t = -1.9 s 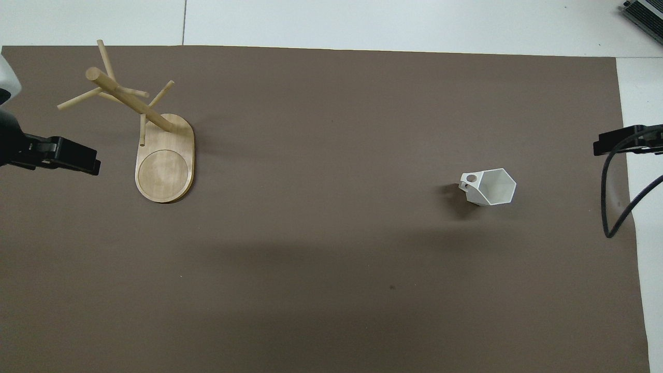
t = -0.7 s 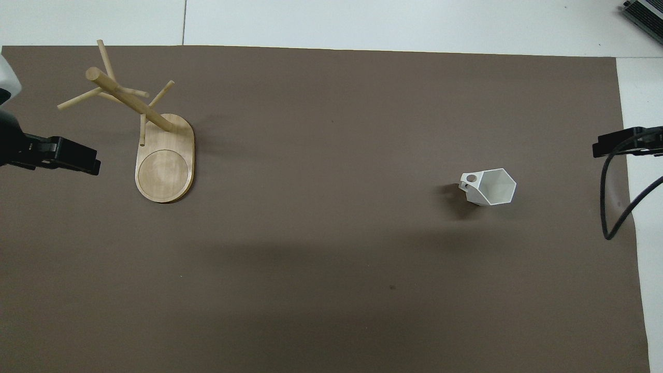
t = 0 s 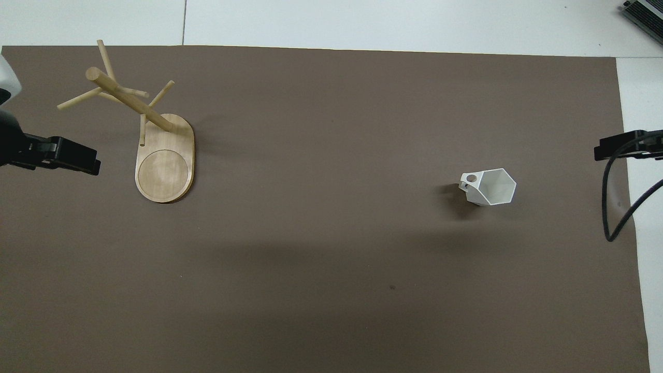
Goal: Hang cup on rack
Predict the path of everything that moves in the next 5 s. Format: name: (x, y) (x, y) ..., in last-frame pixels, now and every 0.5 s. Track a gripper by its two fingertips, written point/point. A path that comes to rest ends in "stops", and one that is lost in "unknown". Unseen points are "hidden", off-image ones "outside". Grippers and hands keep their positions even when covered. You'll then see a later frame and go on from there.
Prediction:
robot's left gripper: (92, 165)/(31, 160) (92, 165)/(31, 160) (89, 165)/(29, 160) (86, 164)/(26, 160) (86, 165)/(26, 161) (87, 167)/(27, 163) (83, 168)/(23, 165) (81, 168)/(20, 165) (81, 166)/(20, 163) (82, 164)/(22, 161) (85, 153)/(24, 150)
robot's right gripper: (657, 154)/(600, 154) (654, 157)/(598, 157) (644, 157)/(589, 158) (597, 161)/(548, 163) (550, 174)/(508, 174) (544, 185)/(504, 180) (536, 185)/(498, 176) (530, 188)/(496, 179) (518, 188)/(494, 180) (503, 185)/(500, 184) (504, 184)/(501, 183)

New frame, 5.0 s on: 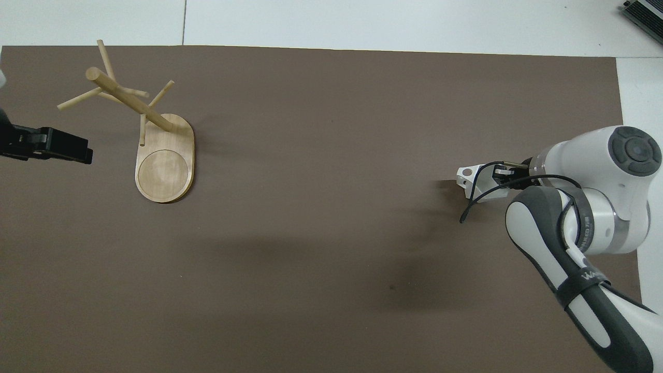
white hexagonal cup: (486, 182) (471, 159) (431, 143) (358, 142) (303, 132) (266, 127) (267, 125) (267, 126) (266, 129) (265, 131) (259, 126)
robot's left gripper: (84, 154)/(24, 151) (88, 146)/(28, 145) (127, 128)/(78, 147) (204, 94)/(175, 139) (231, 77)/(222, 135) (252, 95)/(247, 152) (234, 99)/(229, 158) (240, 106)/(236, 166) (243, 109)/(242, 169) (246, 115)/(246, 161) (242, 113)/(244, 159)
robot's right gripper: (503, 184)/(501, 184) (495, 161)/(492, 160) (454, 142)/(452, 142) (379, 144)/(377, 144) (322, 135)/(321, 134) (293, 135)/(292, 133) (294, 134)/(292, 133) (294, 134)/(292, 133) (292, 135)/(291, 133) (292, 136)/(290, 135) (291, 135)/(286, 129)

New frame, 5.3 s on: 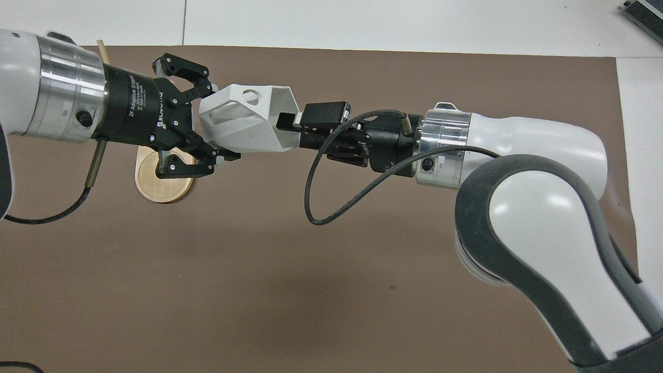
white hexagonal cup: (251, 118) (242, 100) (223, 89) (207, 88) (194, 89) (187, 86) (179, 84) (174, 87) (171, 86) (169, 81) (166, 76)
robot's left gripper: (232, 106)/(235, 152) (221, 94)/(230, 136) (202, 94)/(219, 127) (185, 100)/(208, 121) (178, 106)/(204, 119) (176, 106)/(203, 115) (168, 104)/(196, 109) (167, 109)/(194, 113) (164, 109)/(192, 112) (162, 102)/(190, 105) (161, 99)/(189, 101)
robot's right gripper: (294, 137)/(280, 121) (315, 135)/(292, 106) (363, 133)/(329, 121) (436, 133)/(394, 139) (504, 135)/(459, 142) (527, 139)/(481, 145) (531, 138)/(484, 145) (531, 138)/(484, 145) (532, 141)/(485, 142) (529, 158)/(481, 156) (523, 162)/(476, 158)

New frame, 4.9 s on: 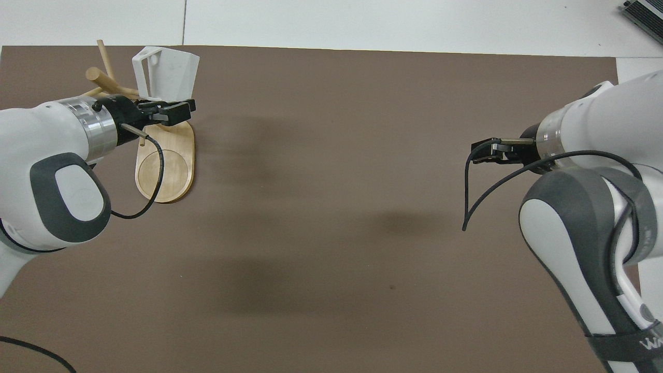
white hexagonal cup: (167, 76) (157, 78) (154, 88) (153, 97) (148, 100) stops
robot's left gripper: (161, 99)/(190, 101) (153, 101)/(181, 102) (148, 112)/(176, 112) (146, 119)/(173, 119) (136, 122)/(169, 124) (112, 110)/(151, 130) (118, 105)/(139, 152) (118, 113)/(97, 162) (110, 127)/(58, 150) (86, 145)/(24, 142) (74, 159)/(11, 151)
robot's right gripper: (523, 162)/(477, 158) (523, 162)/(476, 158) (523, 162)/(477, 158) (524, 162)/(477, 157) (530, 159)/(484, 156) (533, 158)/(486, 156) (539, 155)/(491, 155) (543, 156)/(495, 156) (561, 155)/(509, 155) (583, 159)/(529, 158) (591, 160)/(536, 158)

